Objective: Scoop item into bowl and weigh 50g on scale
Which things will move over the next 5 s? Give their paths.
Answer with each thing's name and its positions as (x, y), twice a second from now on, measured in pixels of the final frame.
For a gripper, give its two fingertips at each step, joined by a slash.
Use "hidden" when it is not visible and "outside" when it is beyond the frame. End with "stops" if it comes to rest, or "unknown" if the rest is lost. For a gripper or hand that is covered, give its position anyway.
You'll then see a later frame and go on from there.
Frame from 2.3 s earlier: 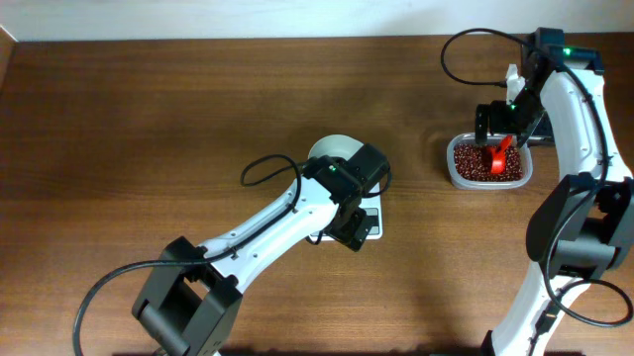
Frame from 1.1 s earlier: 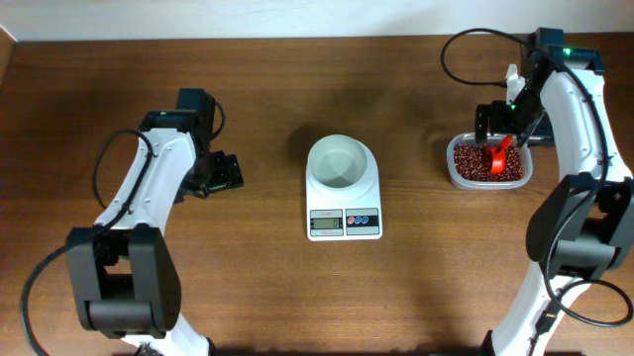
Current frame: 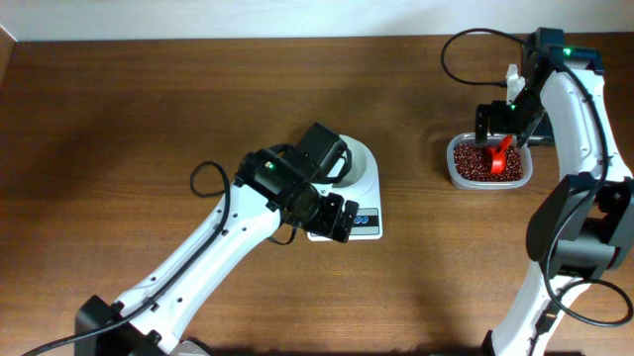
red plastic measuring scoop: (500, 155) (500, 156) (499, 156) (498, 159) (488, 157) (494, 159) (502, 158) (508, 153) (504, 148) (449, 145) (373, 144)
robot's left gripper: (301, 214)/(349, 229) (301, 202)/(352, 213) stops
robot's right gripper: (481, 140)/(529, 144) (481, 137)/(529, 141) (500, 151)/(515, 153) (497, 153)/(497, 153) (481, 152)/(481, 152) (498, 158)/(498, 158) (513, 158)/(513, 158) (521, 150)/(521, 150) (520, 150)/(520, 150) (465, 141)/(465, 141) (371, 140)/(371, 141)

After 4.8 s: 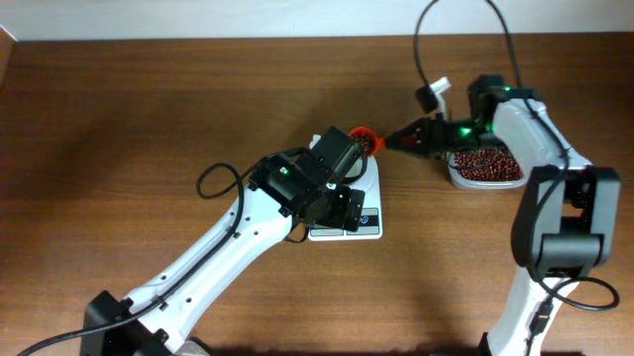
red plastic measuring scoop: (375, 142) (369, 146) (365, 134) (354, 136) hidden hidden (376, 123) (456, 149) (488, 161) (496, 161) (486, 156)
robot's right gripper: (389, 142)/(389, 142) (375, 145)/(375, 145) (368, 135)/(368, 135) (356, 139)/(357, 139) (355, 145)/(355, 144) (349, 143)/(349, 143) (352, 135)/(352, 135) (499, 144)/(499, 144) (482, 156)/(482, 156) (505, 163)/(505, 163) (505, 154)/(505, 154)

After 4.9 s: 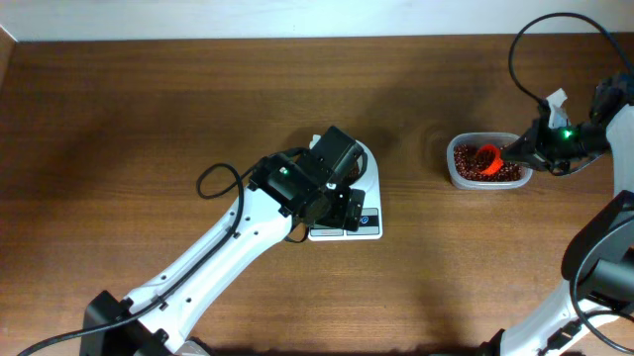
red plastic measuring scoop: (497, 158) (442, 149) (387, 139) (363, 135) (359, 133) (353, 135) (352, 137) (352, 138) (352, 138) hidden hidden
robot's right gripper: (505, 155)/(505, 155) (515, 148)/(515, 148) (428, 131)/(429, 131) (366, 137)/(366, 137) (361, 139)/(361, 139) (352, 140)/(352, 140) (352, 142)/(353, 142) (352, 143)/(352, 143) (352, 144)/(352, 144) stops

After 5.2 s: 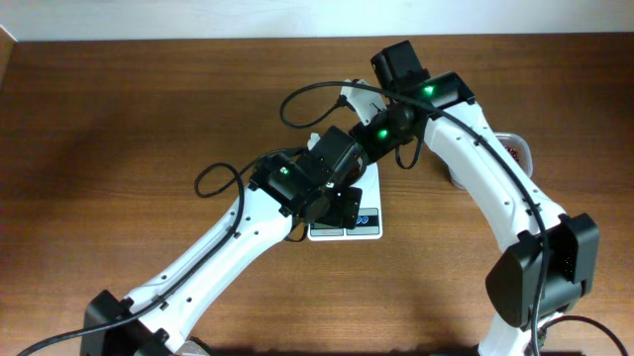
red plastic measuring scoop: hidden hidden hidden (477, 137) (485, 155) (496, 159) (496, 159) (497, 156) stops
robot's right gripper: (354, 147)/(354, 147) (355, 145)/(355, 145) (369, 131)/(369, 131) (495, 137)/(495, 138) (479, 145)/(516, 156) (500, 142)/(547, 152) (512, 165)/(512, 165) (544, 172)/(545, 172) (504, 149)/(553, 161) stops

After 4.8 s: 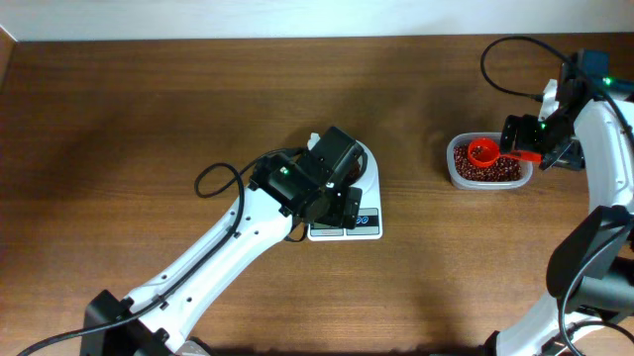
robot's left gripper: (297, 199)/(348, 209) (297, 199)/(348, 209) (297, 199)/(348, 209) (297, 199)/(348, 209) (298, 199)/(349, 209) (297, 199)/(348, 209) (298, 199)/(349, 209) (298, 199)/(349, 209) (236, 189)/(298, 202) (230, 200)/(280, 221) (209, 214)/(259, 225)
robot's right gripper: (504, 149)/(553, 161) (504, 149)/(553, 161) (502, 142)/(552, 153) (489, 217)/(546, 227) (483, 215)/(536, 224) (466, 215)/(516, 218) (474, 213)/(528, 215) stops

